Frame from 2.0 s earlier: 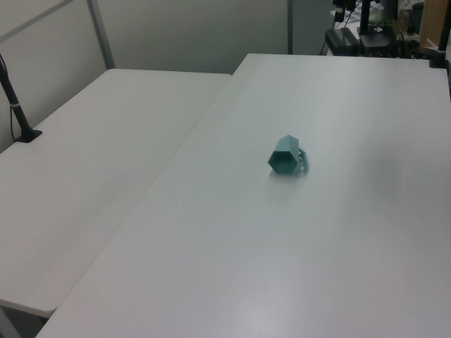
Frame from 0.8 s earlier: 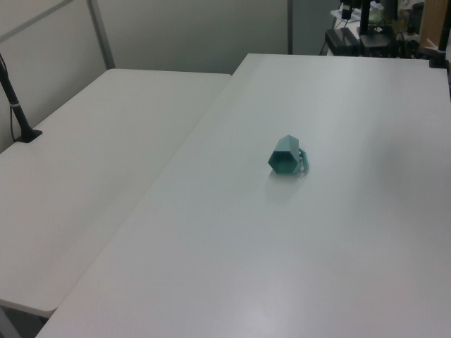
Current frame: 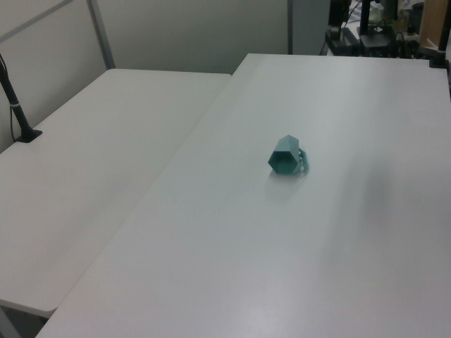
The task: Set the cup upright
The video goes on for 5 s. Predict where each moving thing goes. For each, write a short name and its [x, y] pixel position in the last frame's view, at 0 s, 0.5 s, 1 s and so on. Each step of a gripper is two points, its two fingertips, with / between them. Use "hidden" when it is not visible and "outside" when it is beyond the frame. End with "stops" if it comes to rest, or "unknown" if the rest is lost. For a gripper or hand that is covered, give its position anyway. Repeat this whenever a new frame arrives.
teal hexagonal cup: [287, 156] [287, 156] [287, 156] [287, 156] [287, 156] [287, 156] [287, 156] [287, 156] [286, 156] [284, 154] [284, 142]
gripper: [342, 22]/[334, 39] [316, 68]/[308, 92] [299, 90]/[292, 119] [286, 108]/[282, 140] [284, 130]/[281, 162] [281, 142]/[280, 174] [281, 134]/[279, 164] [280, 143]/[279, 160] [277, 145]/[277, 151] [277, 144]/[277, 150] [281, 131]/[281, 135]

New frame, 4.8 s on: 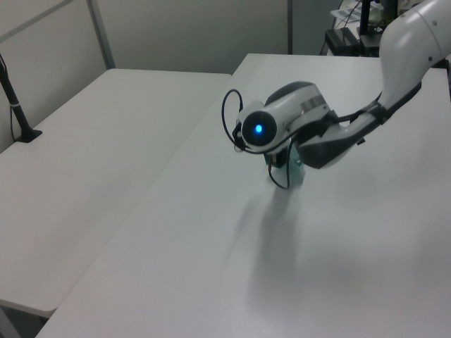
teal hexagonal cup: [283, 149] [285, 128] [295, 121] [299, 121] [291, 121] [286, 135] [290, 147] [290, 151] stops
gripper: [280, 140]/[280, 144] [285, 112]/[284, 116] [295, 112]/[293, 115] [311, 96]/[309, 98] [296, 110]/[294, 112] [292, 123]/[289, 124] [295, 134]/[293, 136] [296, 139]/[294, 140] [300, 137]/[291, 143] [307, 127]/[291, 139] [304, 85]/[286, 95]

